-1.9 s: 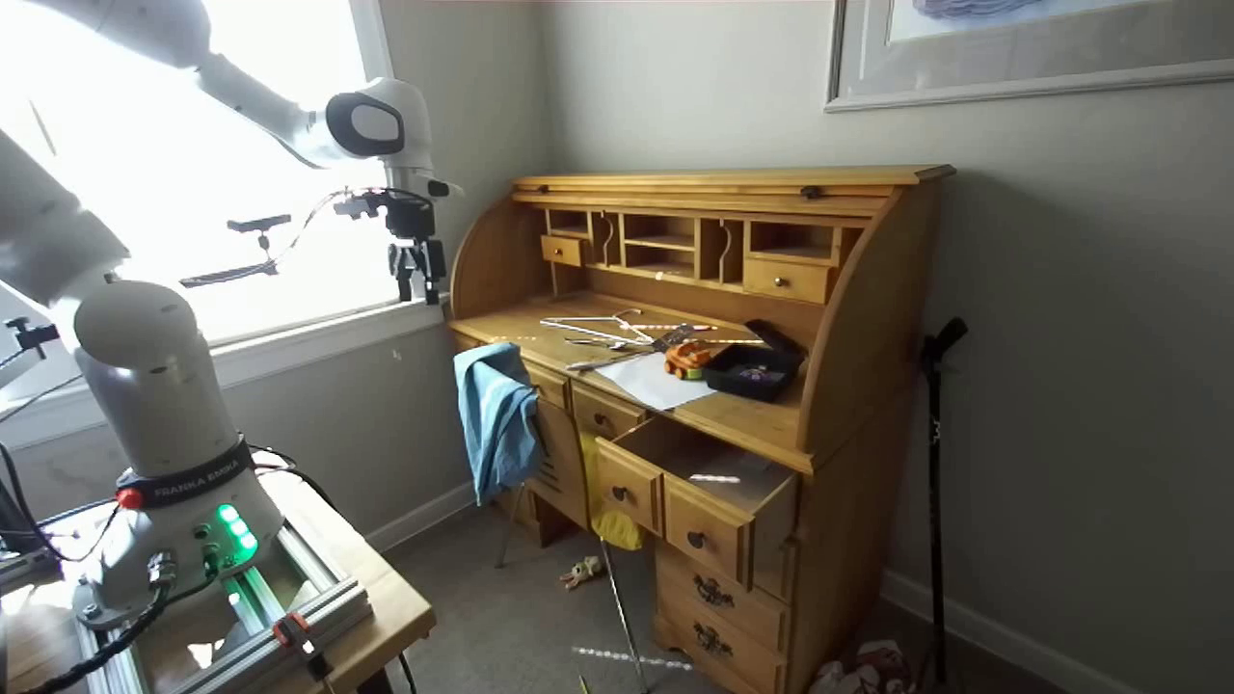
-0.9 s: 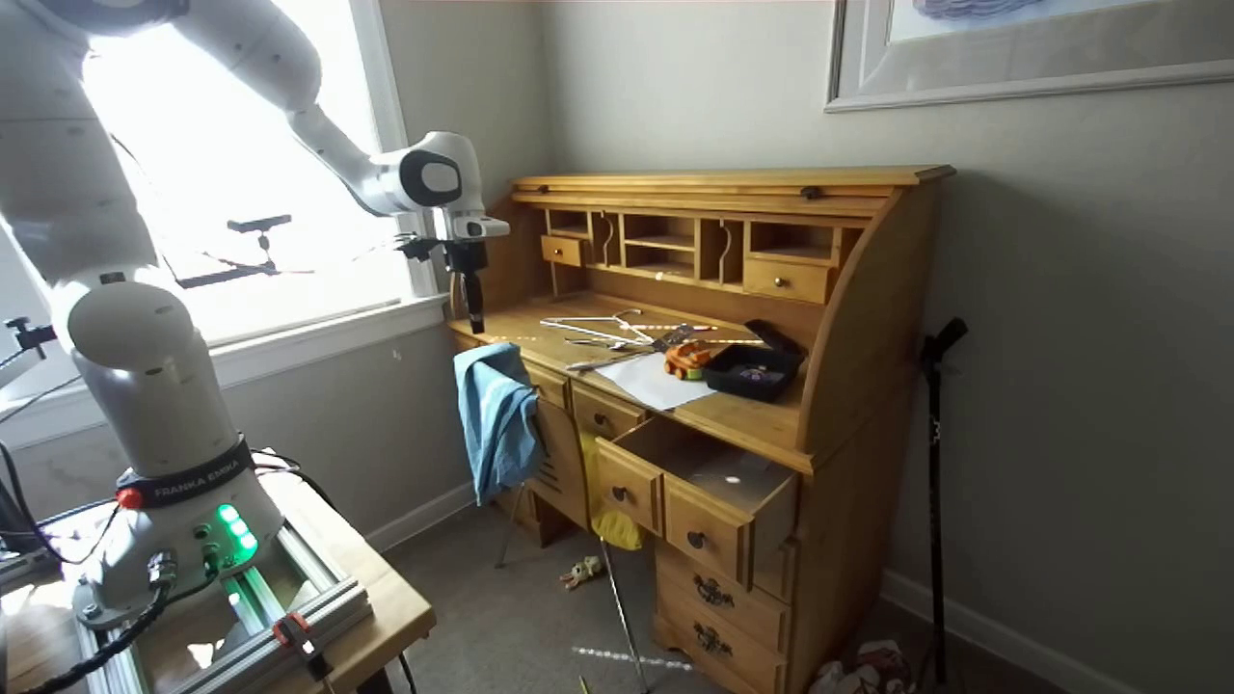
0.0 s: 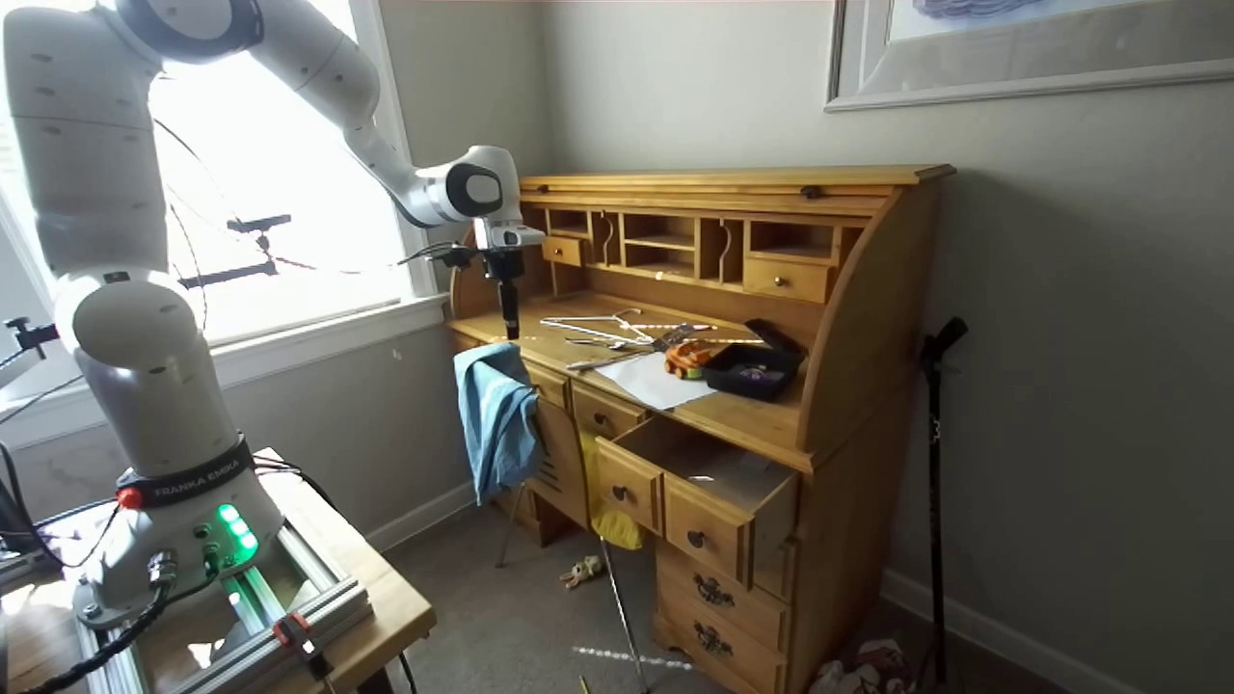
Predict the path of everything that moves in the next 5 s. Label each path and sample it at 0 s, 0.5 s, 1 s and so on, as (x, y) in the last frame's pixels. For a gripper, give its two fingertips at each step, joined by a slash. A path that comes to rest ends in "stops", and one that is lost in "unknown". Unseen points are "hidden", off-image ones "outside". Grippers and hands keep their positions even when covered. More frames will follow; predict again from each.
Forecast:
slotted metal spatula: (640, 349) (640, 349) (640, 349) (640, 349) (640, 349) (640, 349) (641, 344) (644, 324) (650, 323) (662, 351) (673, 379)
gripper: (517, 339)/(518, 332) (556, 347)/(551, 335) (595, 346)/(584, 335) (602, 360)/(590, 350) (612, 361)/(601, 350) (611, 363)/(606, 357) (613, 360)/(611, 357) (622, 328)/(621, 326) (608, 316)/(611, 313) (616, 331)/(621, 327) (621, 354)/(628, 350)

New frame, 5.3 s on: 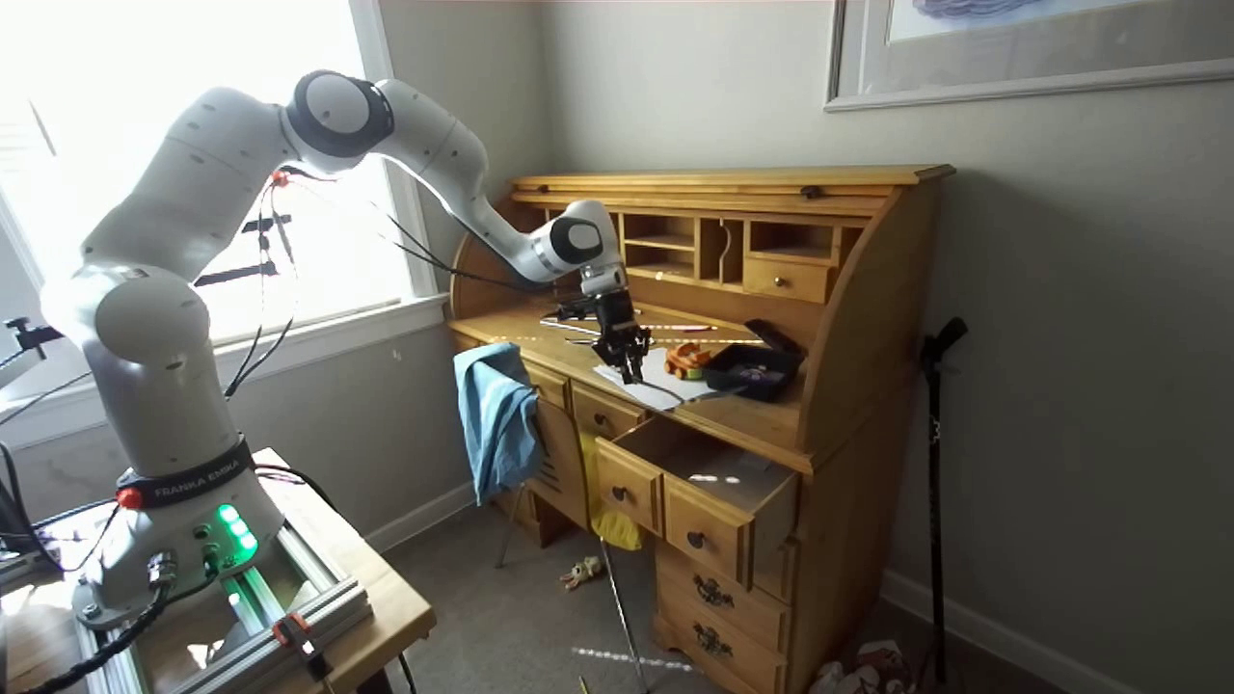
slotted metal spatula: (679, 393) (678, 411) (677, 427) (681, 433) (684, 444) (686, 456) (687, 474) (696, 481) stops
gripper: (633, 382)/(642, 379) (632, 397)/(642, 395) (636, 389)/(645, 386) (637, 391)/(645, 388) (641, 404)/(649, 400) (638, 415)/(646, 411) (644, 443)/(652, 439) (655, 450)/(663, 446) stops

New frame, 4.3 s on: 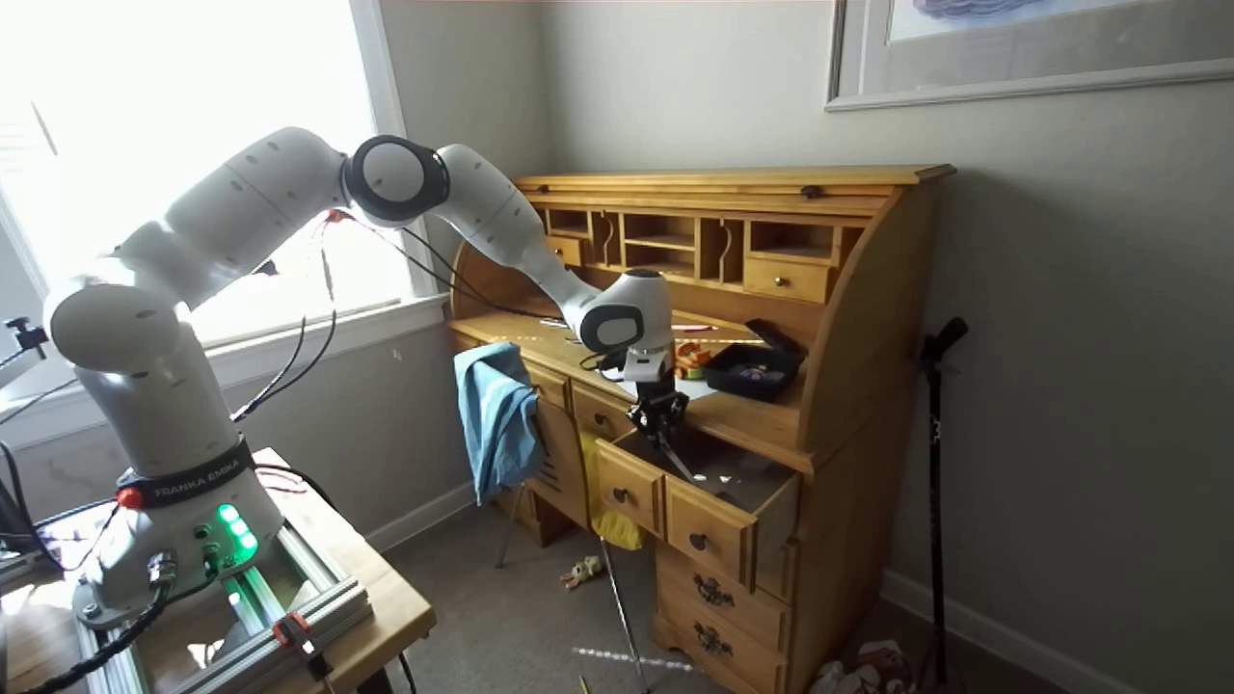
gripper: (661, 447)/(670, 444) (660, 448)/(668, 444) (666, 444)/(671, 438) (671, 448)/(674, 442) (671, 451)/(674, 444) (671, 463)/(673, 457) (676, 469)/(681, 459) (680, 485)/(699, 463) (676, 486)/(700, 461) (679, 455)/(709, 435) (654, 444)/(689, 434)

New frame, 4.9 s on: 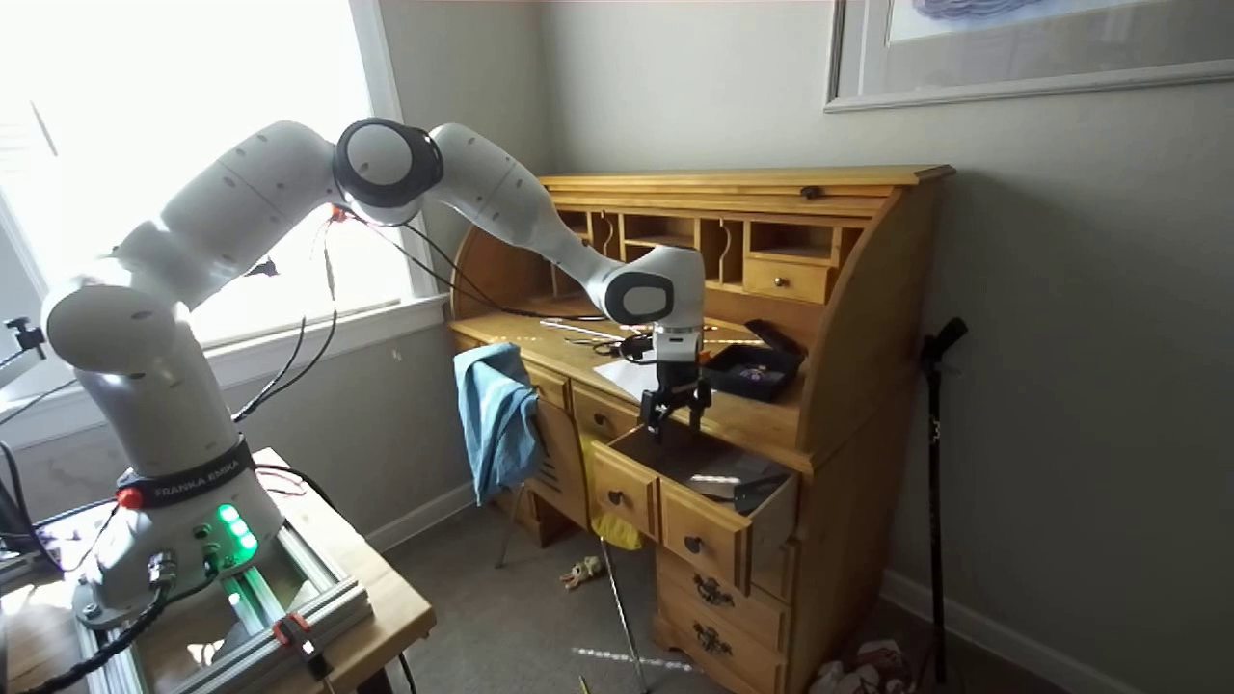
slotted metal spatula: (708, 484) (708, 484) (708, 484) (708, 484) (708, 483) (709, 482) (716, 478) (725, 472) stops
wooden drawer with two knobs: (692, 495) (692, 495) (692, 495) (692, 495) (693, 494) (694, 492) (699, 489) (706, 485) stops
gripper: (662, 443)/(697, 431) (641, 453)/(677, 446) (637, 487)/(672, 476) (648, 511)/(667, 495) (660, 503)/(665, 498) (659, 502)/(665, 497) (670, 494)/(676, 489) (689, 481)/(694, 476) stops

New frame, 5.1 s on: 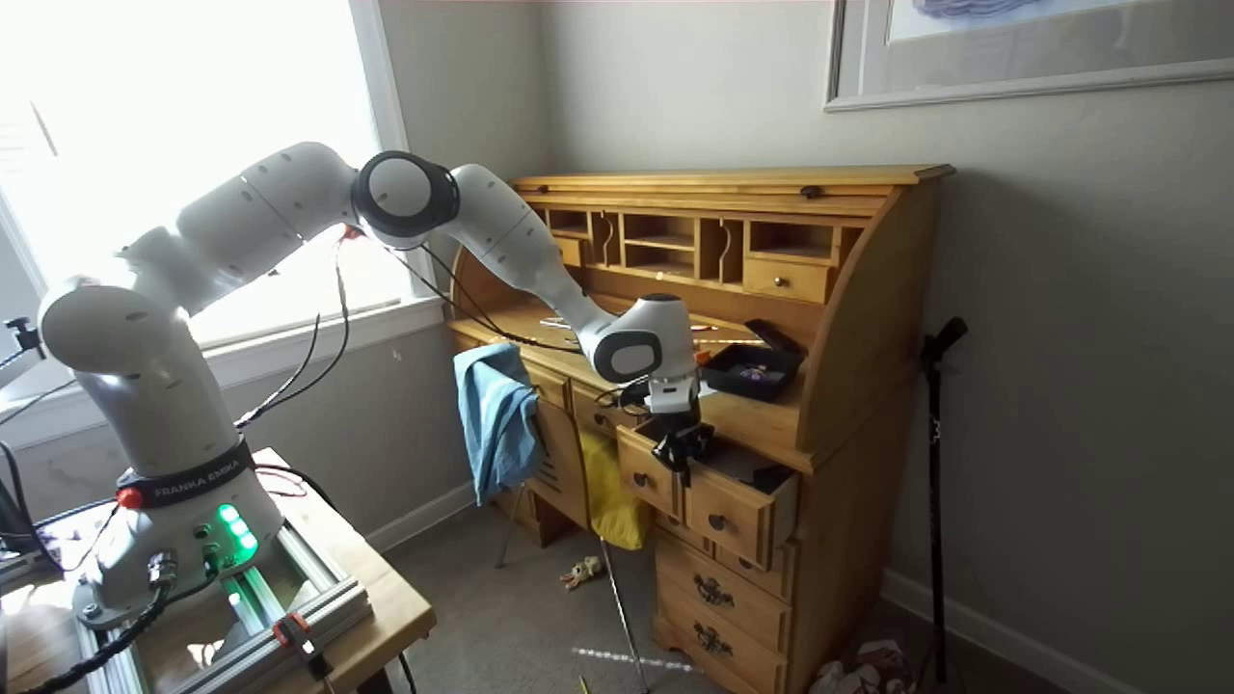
gripper: (690, 484)/(697, 480) (688, 483)/(711, 470) (674, 472)/(718, 453) (634, 495)/(681, 481) (600, 527)/(637, 513) (590, 541)/(615, 522) (610, 546)/(620, 521) (639, 569)/(631, 546) (632, 539)/(628, 534) (628, 528)/(627, 527) (644, 515)/(644, 515)

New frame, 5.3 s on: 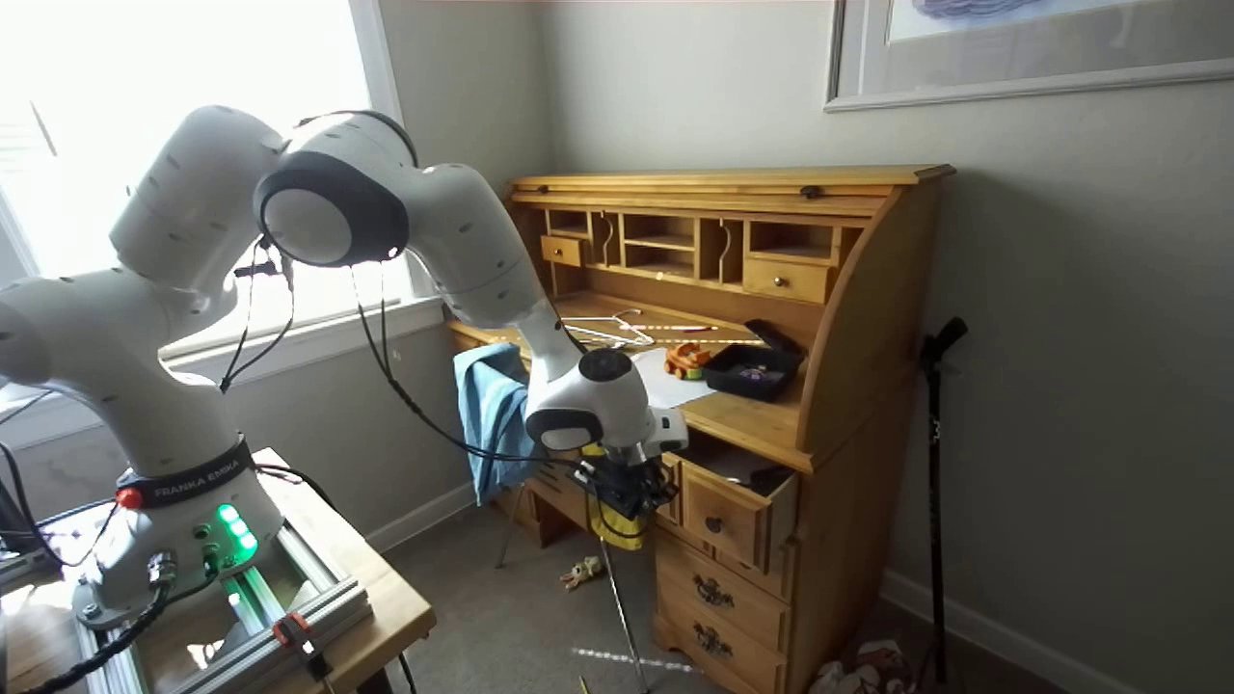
wooden drawer with two knobs: (708, 486) (708, 486) (714, 481) (723, 473) (732, 466) stops
gripper: (658, 507)/(658, 507) (668, 487)/(668, 487) (675, 486)/(674, 486) (701, 472)/(700, 472) (711, 465)/(711, 465) (714, 471)/(714, 471) (703, 491)/(703, 491) (661, 485)/(660, 485) (641, 480)/(641, 480) (667, 446)/(666, 446) (672, 453)/(664, 445)

